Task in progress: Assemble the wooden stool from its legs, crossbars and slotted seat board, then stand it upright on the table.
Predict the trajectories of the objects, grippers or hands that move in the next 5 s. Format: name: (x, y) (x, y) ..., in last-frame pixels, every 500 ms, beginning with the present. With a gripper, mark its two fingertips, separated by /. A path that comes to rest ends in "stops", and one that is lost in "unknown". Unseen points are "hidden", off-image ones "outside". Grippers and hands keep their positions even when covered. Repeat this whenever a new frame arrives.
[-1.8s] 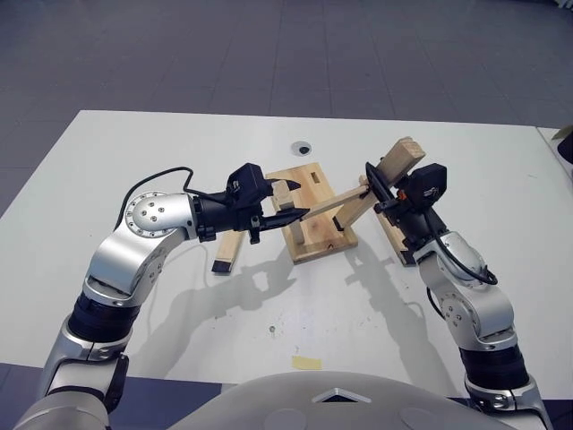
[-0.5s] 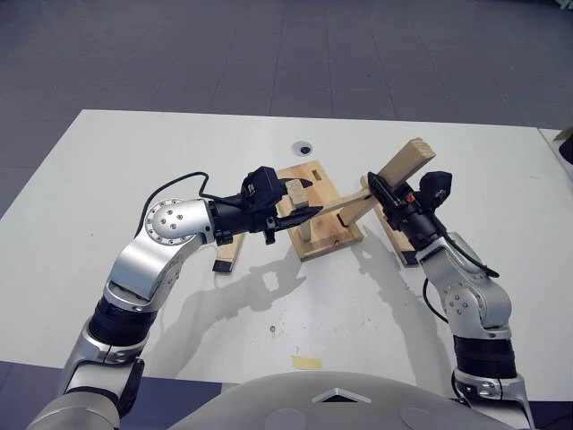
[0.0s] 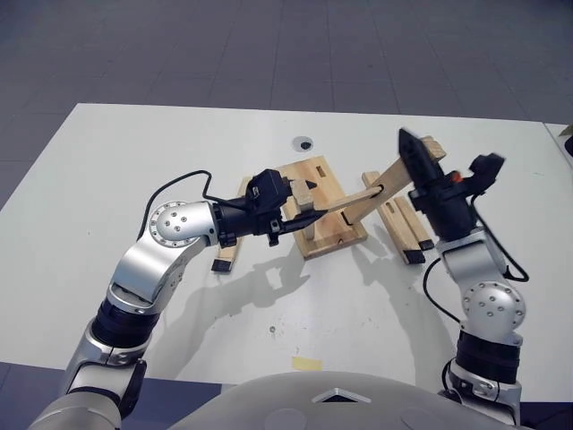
slotted wooden seat board: (321, 207) (316, 202) (311, 195) (311, 195) (309, 196) (308, 196) (306, 195) (305, 194) (306, 194) (311, 190) (317, 185)
wooden stool leg: (304, 208) (295, 202) (280, 187) (278, 186) (277, 189) (274, 190) (270, 189) (270, 189) (270, 187) (279, 180) (300, 170)
wooden stool leg: (392, 182) (388, 179) (375, 180) (373, 180) (372, 184) (370, 185) (366, 185) (367, 183) (366, 183) (370, 181) (385, 175)
short wooden crossbar: (348, 201) (342, 197) (326, 192) (324, 191) (323, 193) (321, 195) (316, 195) (317, 194) (316, 193) (323, 189) (342, 182)
left gripper: (317, 185)/(328, 211) (291, 157)/(319, 202) (270, 110)/(312, 151) (200, 16)/(268, 32) (208, 115)/(272, 118) (174, 98)/(242, 101) (150, 109)/(218, 113) (161, 121)/(228, 124) (168, 114)/(235, 118) (175, 119)/(241, 123) (175, 123)/(241, 127)
right gripper: (401, 129)/(421, 136) (444, 106)/(458, 113) (400, 165)/(433, 167) (432, 146)/(473, 163) (384, 150)/(431, 154) (441, 25)/(493, 26) (363, 59)/(410, 64) (351, 66)/(399, 70) (367, 48)/(422, 48) (383, 35)/(439, 33) (361, 108)/(409, 94)

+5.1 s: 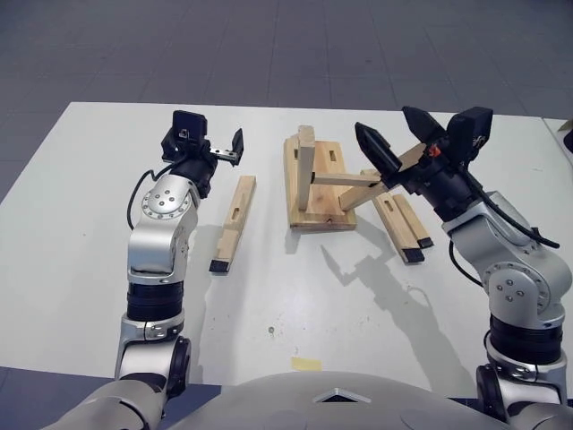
slotted wooden seat board: (319, 184) (320, 187) (321, 187) (322, 187) (322, 186) (322, 190) (318, 208) (310, 219) (314, 214) (319, 210) (313, 198)
wooden stool leg: (304, 168) (290, 179) (310, 181) (330, 182) (342, 183) (351, 189) (378, 209) (379, 210) (391, 181) (393, 153) (369, 127)
wooden stool leg: (388, 174) (383, 174) (390, 165) (397, 156) (401, 151) (402, 150) (393, 147) (369, 145) (353, 128) (333, 117) (300, 110)
short wooden crossbar: (346, 180) (335, 185) (349, 181) (364, 178) (373, 176) (376, 176) (380, 180) (367, 178) (365, 160) (360, 141) (332, 125)
wooden stool leg: (391, 216) (391, 216) (394, 215) (397, 215) (398, 214) (400, 214) stops
left gripper: (176, 124)/(241, 128) (182, 128)/(247, 133) (185, 131)/(249, 135) (187, 133)/(251, 137) (189, 135)/(252, 140) (186, 137)/(248, 141) (173, 133)/(237, 136) (169, 125)/(233, 128) (178, 122)/(243, 126) stops
right gripper: (356, 123)/(403, 107) (396, 50)/(425, 42) (367, 96)/(399, 80) (338, 142)/(374, 118) (323, 168)/(357, 146) (340, 175)/(366, 162) (373, 194)/(395, 173) (368, 173)/(388, 147) (380, 133)/(430, 108) (441, 100)/(500, 102) (422, 89)/(483, 98)

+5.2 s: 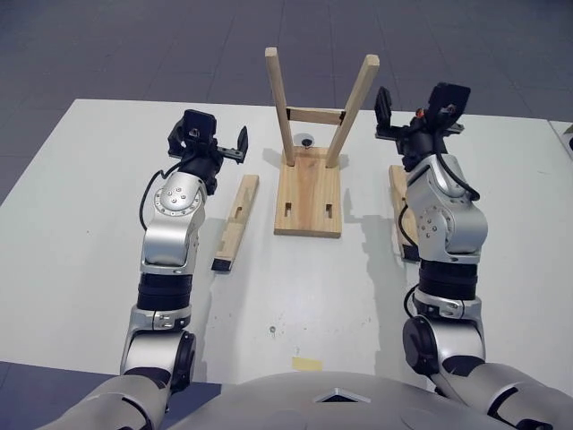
slotted wooden seat board: (309, 191) (306, 191) (311, 191) (313, 203) (313, 221) stops
wooden stool leg: (352, 112) (348, 111) (349, 110) (345, 118) (338, 131) stops
wooden stool leg: (280, 107) (277, 107) (277, 109) (272, 122) (262, 142) stops
short wooden crossbar: (315, 116) (312, 116) (312, 116) (308, 127) (300, 143) stops
short wooden crossbar: hidden (420, 220) (420, 220) (420, 220) (421, 220) (421, 220) (422, 221) (424, 221) (425, 220) (468, 173) (355, 43)
left gripper: (182, 119)/(245, 125) (237, 147)/(278, 173) (248, 166)/(279, 197) (260, 188)/(282, 224) (273, 211)/(287, 253) (258, 197)/(277, 237) (246, 187)/(269, 225) (242, 190)/(265, 226) (218, 183)/(251, 214) (213, 70)/(266, 89) (312, 0)/(329, 0)
right gripper: (382, 86)/(445, 87) (415, 159)/(479, 161) (367, 191)/(424, 185) (358, 200)/(406, 190) (373, 193)/(412, 182) (392, 214)/(434, 200) (407, 230)/(451, 217) (412, 229)/(448, 227) (418, 230)/(436, 228) (461, 187)/(481, 187) (355, 82)/(383, 64)

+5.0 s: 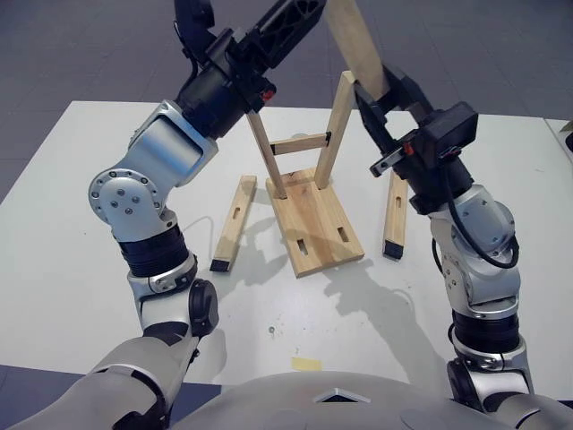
short wooden crossbar: (355, 43) (300, 30) (246, 17) (203, 21) (207, 91) (211, 161) (214, 189) (218, 189) (222, 189) (226, 193) (218, 192)
left gripper: (312, 0)/(329, 0) (258, 0)/(278, 0) (204, 0)/(226, 0) (164, 13)/(186, 12) (176, 77)/(195, 74) (188, 142)/(203, 136) (196, 167)/(210, 162) (202, 167)/(216, 162) (207, 167)/(222, 163) (214, 172)/(229, 169) (205, 176)/(224, 175)
right gripper: (355, 82)/(383, 64) (348, 96)/(379, 76) (341, 110)/(375, 88) (337, 123)/(375, 99) (345, 134)/(391, 109) (353, 144)/(408, 119) (355, 151)/(413, 125) (354, 154)/(410, 128) (352, 158)/(408, 132) (350, 155)/(407, 128) (351, 153)/(407, 127)

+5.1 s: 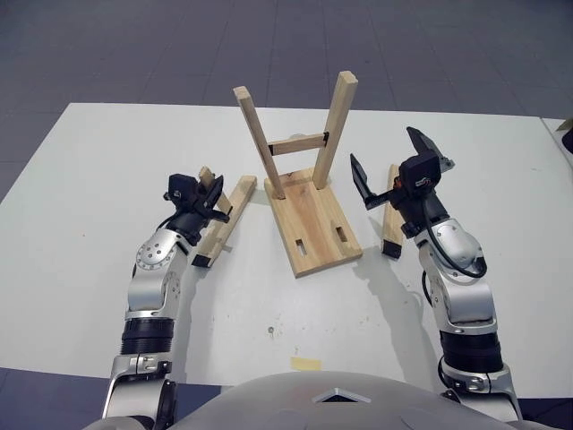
wooden stool leg: (226, 221) (227, 221) (228, 221) (228, 221) (228, 221) (219, 199) (178, 89) (227, 53) (342, 109) (354, 133) (361, 140)
short wooden crossbar: (216, 192) (222, 192) (222, 193) (221, 193) (221, 193) (212, 171) (170, 66) (210, 32) (315, 88) (338, 119) (333, 133)
left gripper: (202, 176)/(222, 176) (201, 101)/(235, 109) (204, 116)/(252, 130) (206, 156)/(246, 170) (209, 196)/(240, 209) (202, 209)/(228, 220) (161, 112)/(189, 116) (197, 79)/(222, 89) (293, 124)/(309, 151) (306, 142)/(320, 169) (312, 148)/(324, 176)
right gripper: (351, 153)/(407, 126) (352, 151)/(409, 125) (349, 153)/(406, 128) (350, 158)/(407, 134) (352, 163)/(407, 141) (355, 161)/(410, 142) (365, 131)/(416, 120) (406, 77)/(430, 88) (442, 34)/(437, 65) (400, 60)/(417, 77) (398, 82)/(414, 90)

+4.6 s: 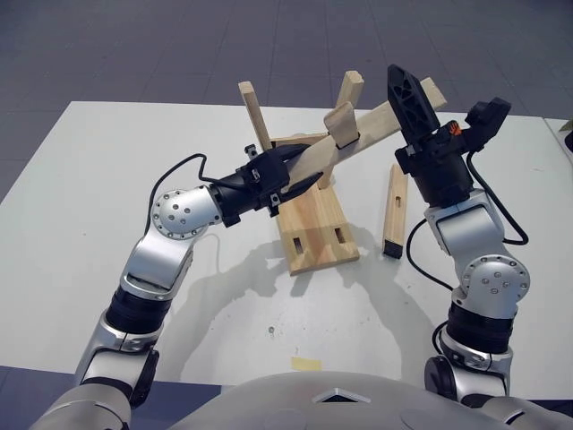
wooden stool leg: (356, 138) (363, 141) (376, 132) (386, 160) (396, 189) (396, 192) (389, 187) (380, 184) (373, 182) stops
short wooden crossbar: (342, 125) (331, 135) (350, 120) (354, 157) (358, 194) (351, 198) (344, 200) (333, 197) (327, 195) stops
left gripper: (309, 145)/(322, 173) (313, 149)/(325, 177) (301, 137)/(319, 172) (259, 115)/(292, 150) (216, 93)/(265, 129) (213, 90)/(264, 128) (221, 96)/(270, 136) (228, 98)/(275, 138) (232, 100)/(278, 140) (232, 102)/(278, 143) (235, 107)/(279, 147)
right gripper: (391, 65)/(413, 79) (400, 86)/(415, 93) (425, 87)/(436, 97) (423, 120)/(439, 127) (420, 153)/(442, 158) (410, 156)/(433, 161) (394, 156)/(419, 159) (379, 152)/(408, 156) (378, 163)/(415, 167) (397, 200)/(450, 200) (382, 225)/(428, 221)

